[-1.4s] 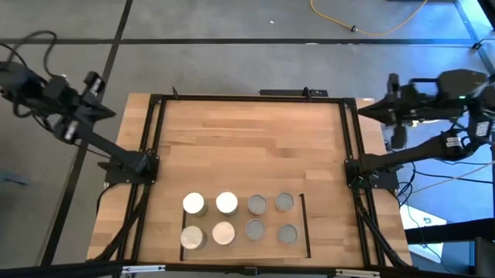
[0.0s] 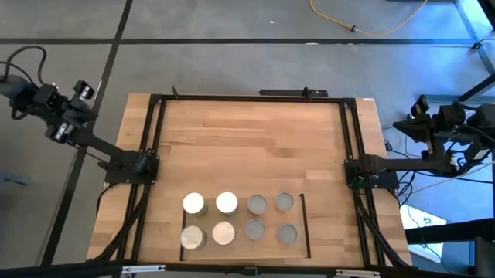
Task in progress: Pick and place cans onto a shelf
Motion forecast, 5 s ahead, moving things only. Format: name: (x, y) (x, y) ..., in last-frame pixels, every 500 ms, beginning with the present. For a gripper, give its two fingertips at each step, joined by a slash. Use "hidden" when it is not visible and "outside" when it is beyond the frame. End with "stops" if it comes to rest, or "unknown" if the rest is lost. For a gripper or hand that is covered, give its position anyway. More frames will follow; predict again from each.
robot's left gripper: (98, 115)/(98, 115) (113, 125)/(113, 125) (135, 139)/(135, 139) (164, 162)/(164, 162) (181, 174)/(181, 174) (190, 179)/(190, 179) stops
robot's right gripper: (392, 125)/(392, 125) (387, 130)/(387, 130) (361, 140)/(361, 139) (328, 151)/(328, 151) (316, 161)/(316, 160) (313, 166)/(313, 166) (312, 167)/(312, 167) stops

